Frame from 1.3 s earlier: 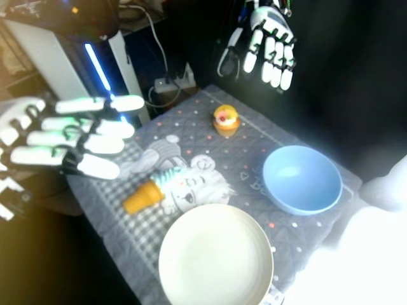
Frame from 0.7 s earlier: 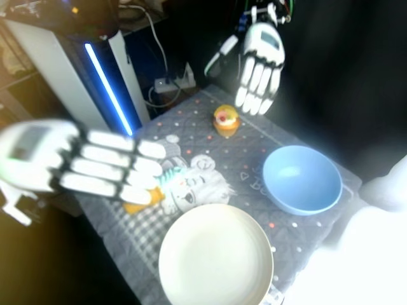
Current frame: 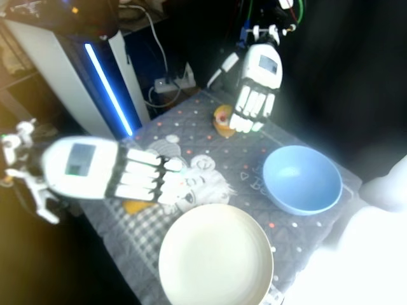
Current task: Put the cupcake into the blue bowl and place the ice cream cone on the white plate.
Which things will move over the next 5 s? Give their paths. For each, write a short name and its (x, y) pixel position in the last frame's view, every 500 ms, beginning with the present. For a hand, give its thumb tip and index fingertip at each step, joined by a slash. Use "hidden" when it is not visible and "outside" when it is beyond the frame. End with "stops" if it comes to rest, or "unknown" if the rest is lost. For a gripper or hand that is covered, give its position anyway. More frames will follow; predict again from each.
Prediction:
yellow toy cupcake: (226, 121) (226, 121) (226, 121) (226, 121) (226, 121) (225, 117) (226, 117) (255, 100) (285, 95) (311, 140) (310, 169)
toy ice cream cone: (153, 190) (153, 190) (153, 190) (153, 190) (153, 190) (151, 188) (149, 187) (164, 183) (183, 190) (211, 240) (215, 249)
left robot hand: (138, 152)/(182, 165) (142, 151)/(182, 165) (141, 156)/(184, 174) (139, 161)/(185, 183) (138, 165)/(187, 191) (146, 179)/(169, 189) (146, 179)/(168, 189) (156, 173)/(181, 179) (171, 179)/(199, 184) (203, 226)/(234, 244) (210, 238)/(242, 259)
right robot hand: (208, 87)/(232, 128) (207, 88)/(231, 131) (207, 91)/(228, 133) (206, 93)/(225, 135) (205, 96)/(220, 139) (216, 104)/(220, 128) (218, 104)/(221, 129) (241, 93)/(256, 113) (265, 92)/(290, 110) (288, 136)/(320, 162) (289, 163)/(320, 190)

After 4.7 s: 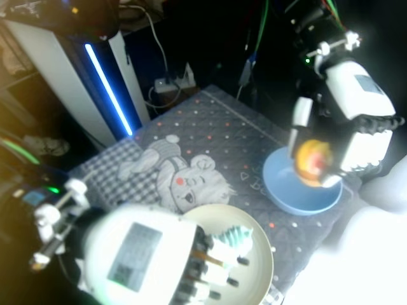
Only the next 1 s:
yellow toy cupcake: (314, 163) (308, 173) (311, 176)
left robot hand: (209, 239)/(240, 261) (212, 238)/(243, 257) (214, 209)/(265, 247)
right robot hand: (291, 156)/(324, 182) (287, 167)/(317, 194) (290, 165)/(328, 198)

